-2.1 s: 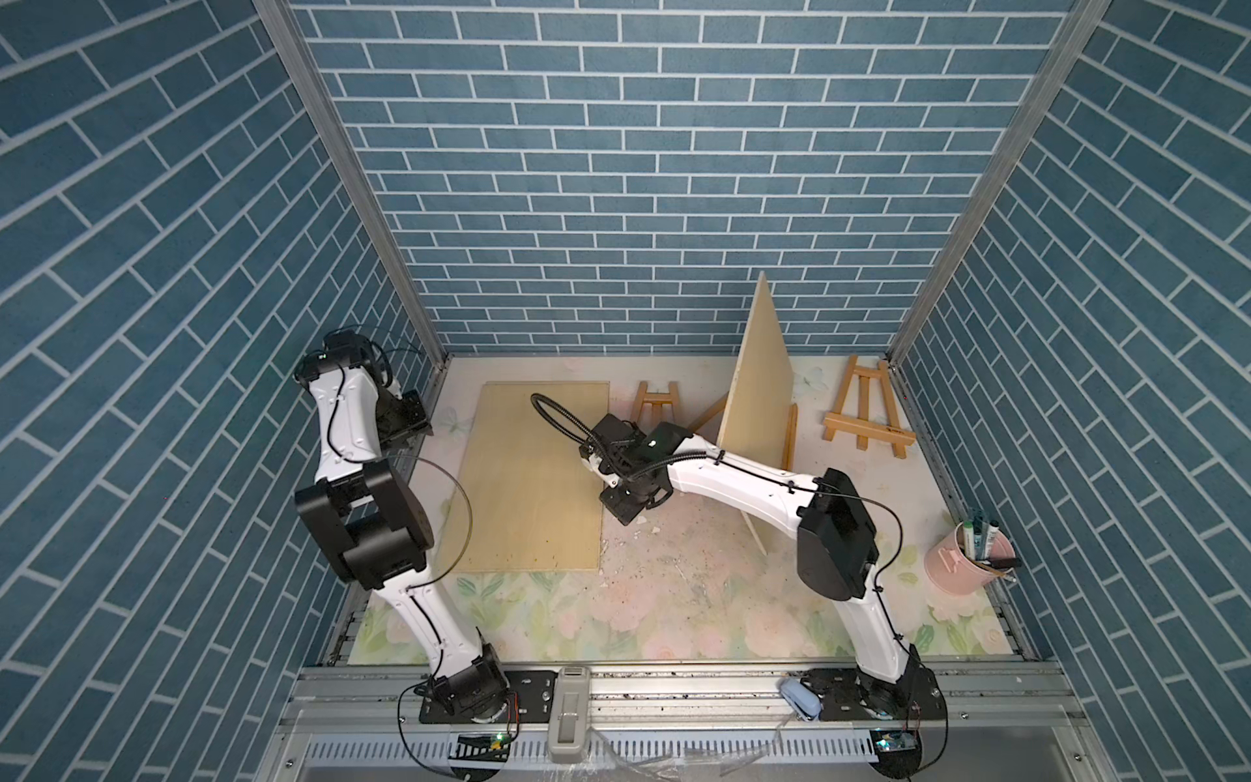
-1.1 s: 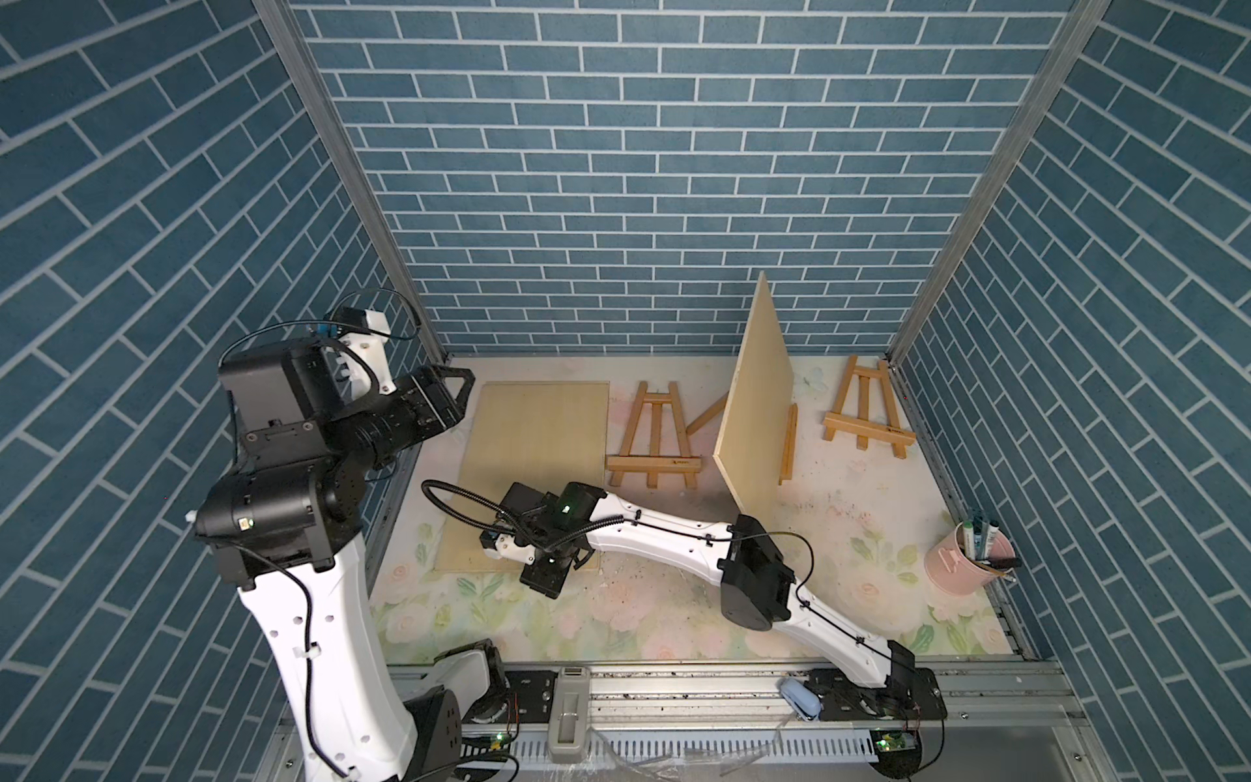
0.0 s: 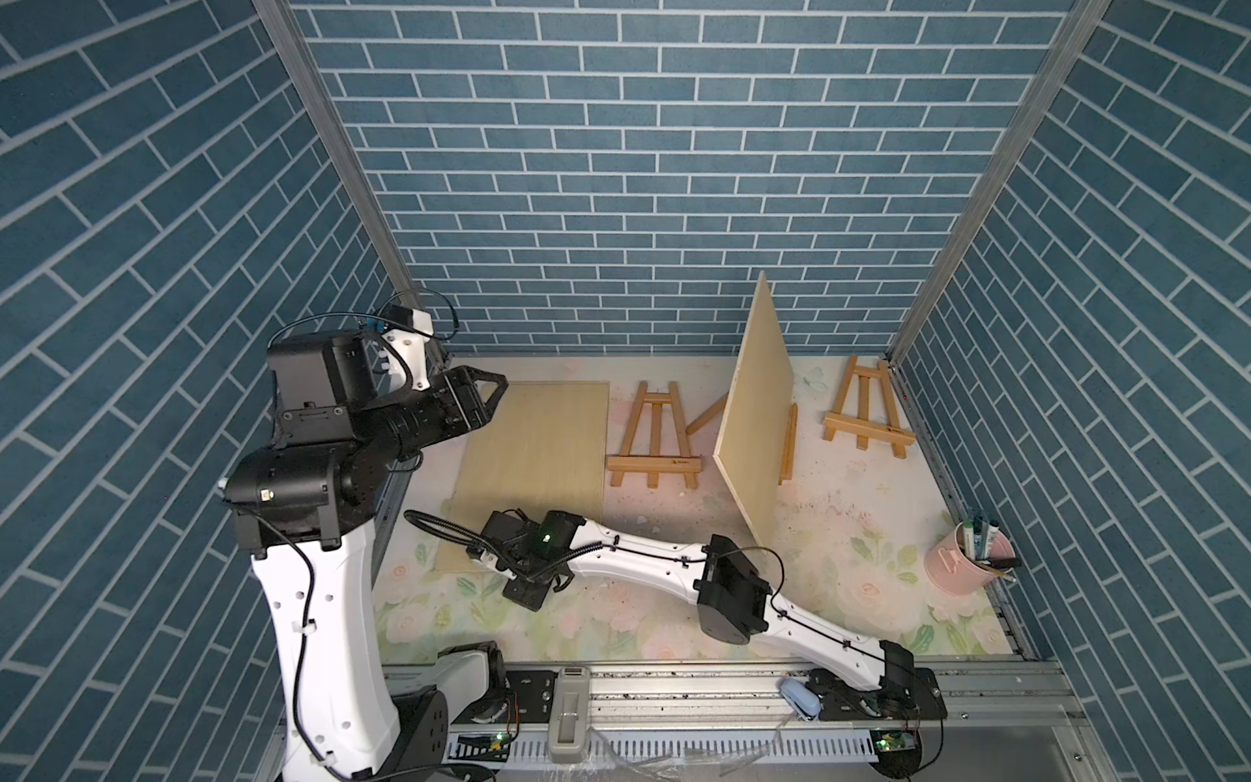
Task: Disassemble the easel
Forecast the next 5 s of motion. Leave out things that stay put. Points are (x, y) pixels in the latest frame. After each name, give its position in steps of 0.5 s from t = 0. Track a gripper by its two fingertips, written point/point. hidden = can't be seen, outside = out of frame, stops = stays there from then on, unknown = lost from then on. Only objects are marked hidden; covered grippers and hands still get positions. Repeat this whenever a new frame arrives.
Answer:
left gripper: (508, 383)/(502, 377) (508, 383)/(502, 377) (506, 381)/(500, 375) (502, 382)/(496, 376) (512, 387)/(507, 379) (600, 384)/(598, 374) (637, 368)/(635, 358) (675, 352)/(671, 343) stops
right gripper: (510, 592)/(526, 602) (512, 579)/(528, 588) (514, 569)/(530, 579) (527, 572)/(542, 582) (591, 540)/(606, 551) (749, 399)/(757, 407) (772, 418)/(778, 426) (794, 438)/(799, 446) (799, 442)/(804, 450) (793, 439)/(799, 447) (787, 438)/(793, 446)

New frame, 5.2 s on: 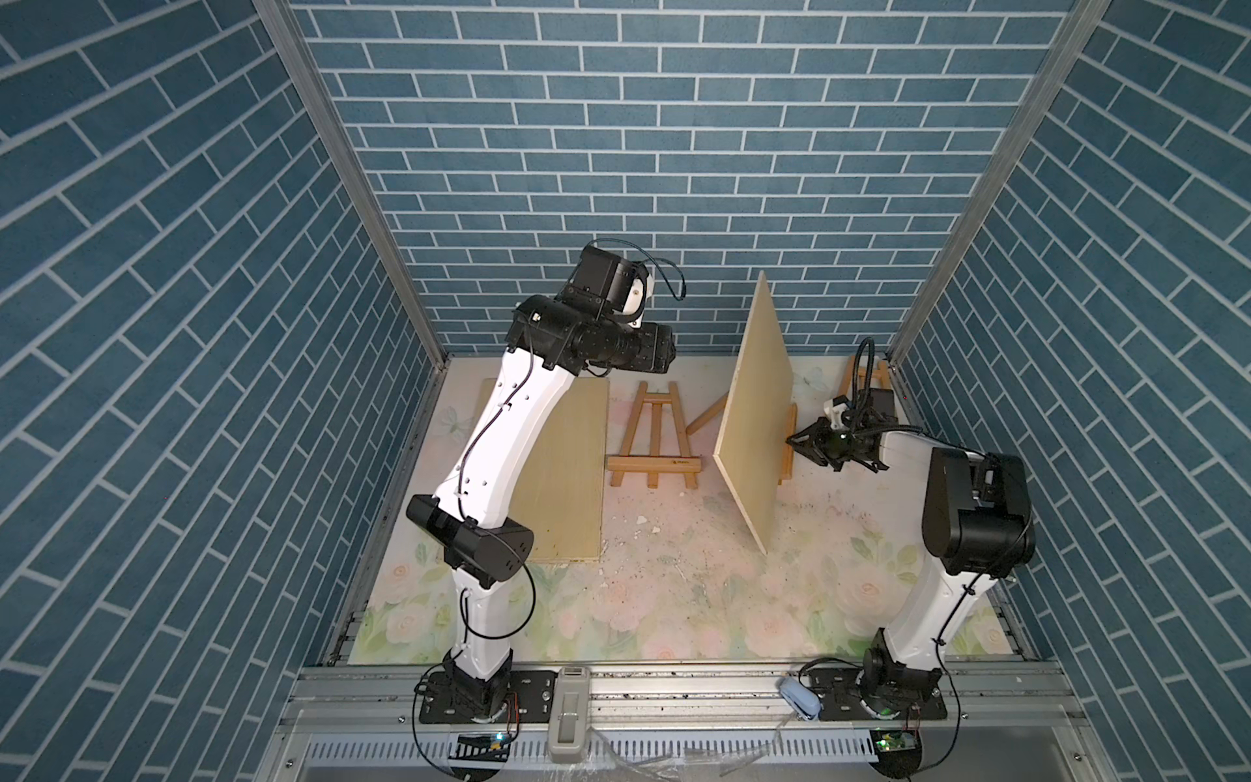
light wooden board: (756, 414) (755, 424) (757, 438) (758, 448) (758, 450) (758, 449) (758, 446) (753, 432) (745, 410) (736, 393) (702, 380)
large wooden easel: (762, 420) (762, 427) (766, 441) (768, 452) (768, 454) (769, 454) (772, 454) (777, 442) stops
left gripper: (676, 352)/(672, 342) (672, 357)/(668, 347) (706, 375)/(702, 365) (743, 392)/(738, 383) (764, 401)/(756, 393) (763, 402)/(755, 394) (763, 399)/(755, 391) (756, 386)/(749, 378) (743, 370)/(737, 362) (728, 359)/(722, 351) (693, 353)/(687, 345)
right gripper: (786, 438)/(792, 446) (786, 447)/(792, 454) (789, 464)/(795, 469) (792, 476)/(798, 482) (794, 479)/(800, 485) (794, 480)/(800, 485) (797, 478)/(803, 484) stops

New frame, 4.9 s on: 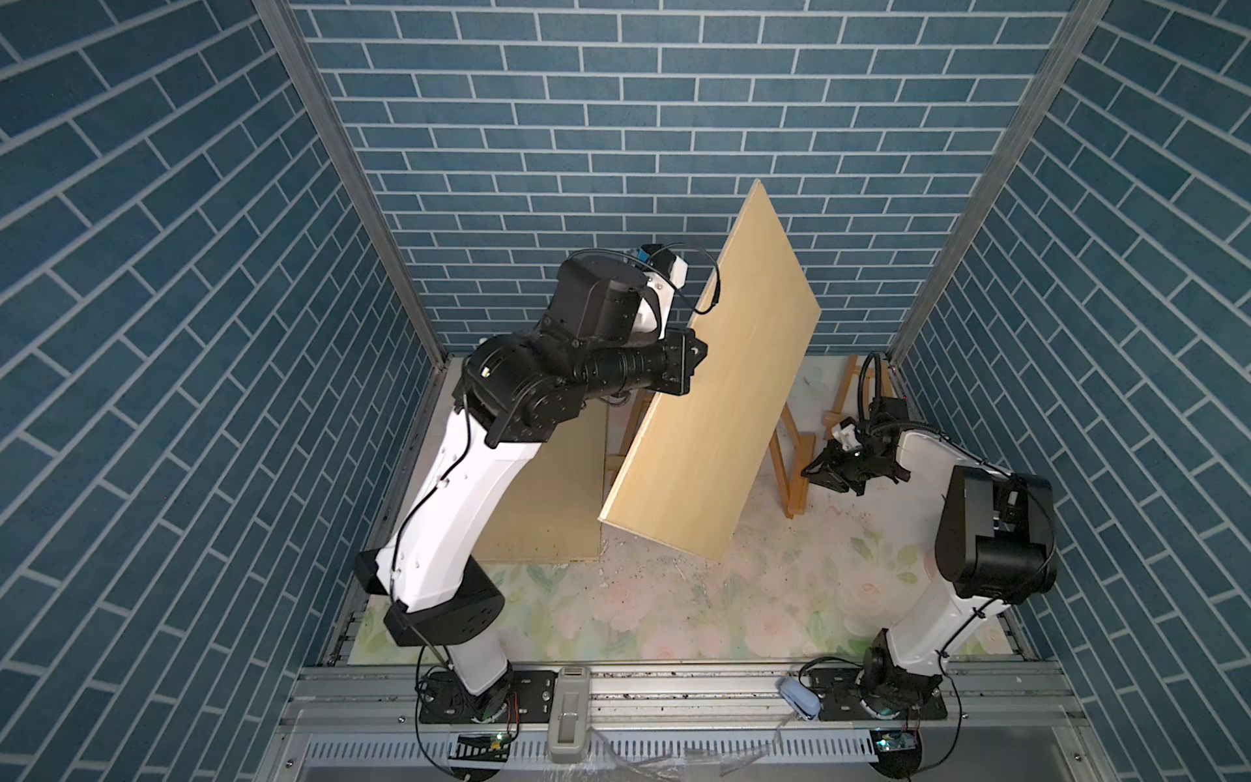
light wooden board: (715, 381) (616, 371) (569, 398) (553, 412) (557, 399) (533, 420) (522, 430) (524, 448) (524, 451) (528, 460) (534, 469)
left gripper: (708, 352)/(702, 344) (600, 360)/(594, 352) (553, 382)/(545, 374) (522, 375)/(514, 371) (506, 359)/(499, 365) (485, 377)/(479, 385) (477, 391)/(471, 399) (481, 405)/(475, 411) (476, 409)/(470, 415) (463, 406)/(458, 414) (446, 399)/(442, 407)
right gripper: (800, 471)/(805, 477) (805, 461)/(811, 469) (822, 422)/(827, 429) (789, 408)/(793, 415) (700, 450)/(704, 458) (680, 460)/(684, 466) (672, 448)/(676, 456) (670, 442)/(674, 450) (667, 442)/(670, 450) stops

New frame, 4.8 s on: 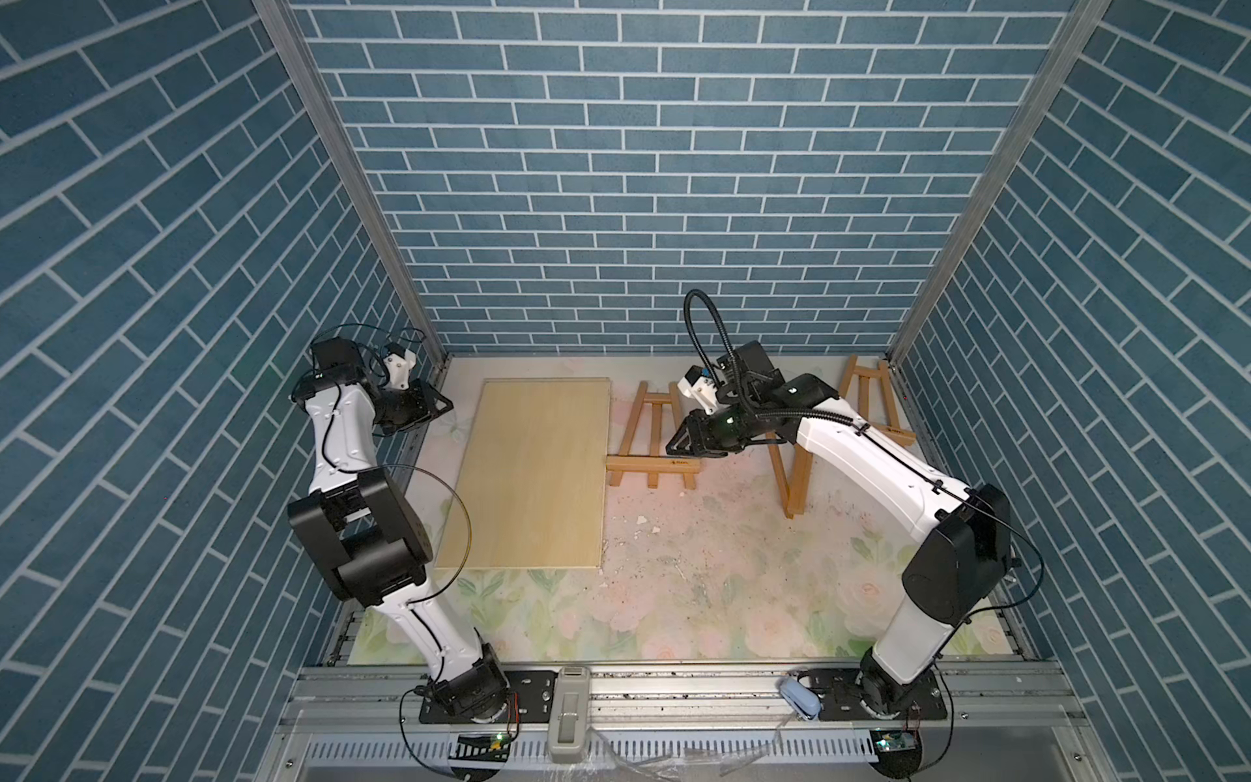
left gripper: (453, 403)/(450, 411) (440, 399)/(435, 406) (448, 418)/(442, 421) (470, 408)/(464, 410) (492, 414)/(486, 411) (501, 418)/(495, 414) (502, 418)/(497, 414) (502, 415)/(497, 411) (501, 411)/(495, 407) (496, 414)/(490, 410) (500, 431)/(494, 425)
right gripper: (665, 446)/(670, 454) (662, 469)/(670, 476) (630, 530)/(641, 537) (550, 587)/(565, 598) (521, 598)/(538, 610) (512, 594)/(528, 604) (512, 581)/(528, 590) (512, 579)/(528, 589) (514, 571)/(529, 581) (538, 577)/(553, 586) (594, 493)/(603, 501)

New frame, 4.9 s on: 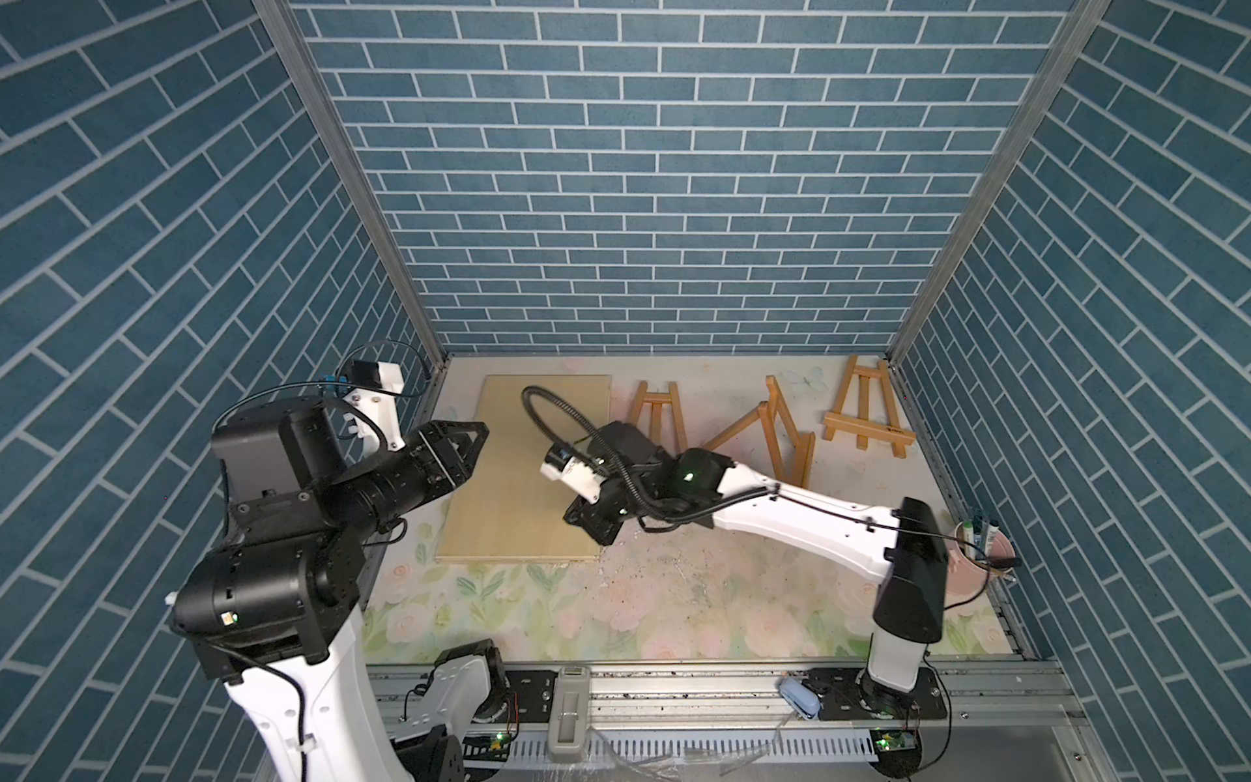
left gripper: (489, 430)/(483, 424) (543, 436)/(541, 426) (612, 457)/(610, 448) (652, 436)/(650, 427) (692, 415)/(690, 407) (695, 410)/(693, 402) (690, 409)/(688, 401) (694, 403)/(692, 395) (713, 405)/(711, 397) (760, 411)/(756, 401) (771, 432)/(768, 420)
right gripper: (565, 516)/(575, 524) (710, 399)/(715, 409) (825, 430)/(829, 440) (807, 429)/(812, 438) (789, 428)/(795, 436) (781, 421)/(786, 429) (774, 413)/(780, 420) (772, 409)/(778, 416) (788, 412)/(794, 420) (797, 411)/(801, 418) (801, 404)/(805, 412)

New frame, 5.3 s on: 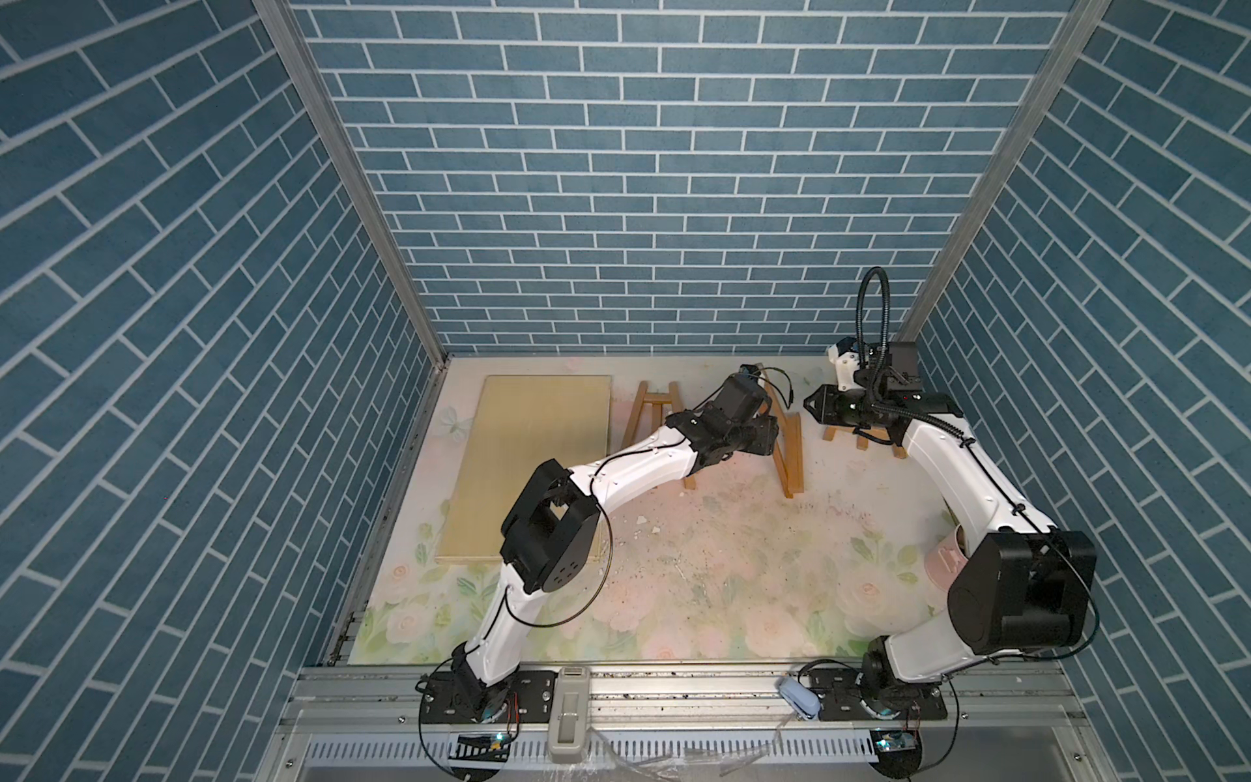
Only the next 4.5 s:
left gripper: (776, 444)/(774, 430) (774, 441)/(772, 429) (772, 438)/(770, 428) (760, 413)/(761, 404) (749, 401)/(753, 393) (745, 413)/(749, 405) (747, 413)/(751, 407) (748, 413)/(752, 405) (752, 409)/(758, 401) (734, 374)/(738, 364)
right gripper: (803, 401)/(807, 409) (805, 403)/(809, 410) (807, 405)/(811, 412) (806, 404)/(811, 411) (795, 401)/(801, 409) (776, 398)/(782, 406) (779, 399)/(785, 407) (779, 404)/(785, 412) (782, 408)/(789, 416) (806, 401)/(812, 411)

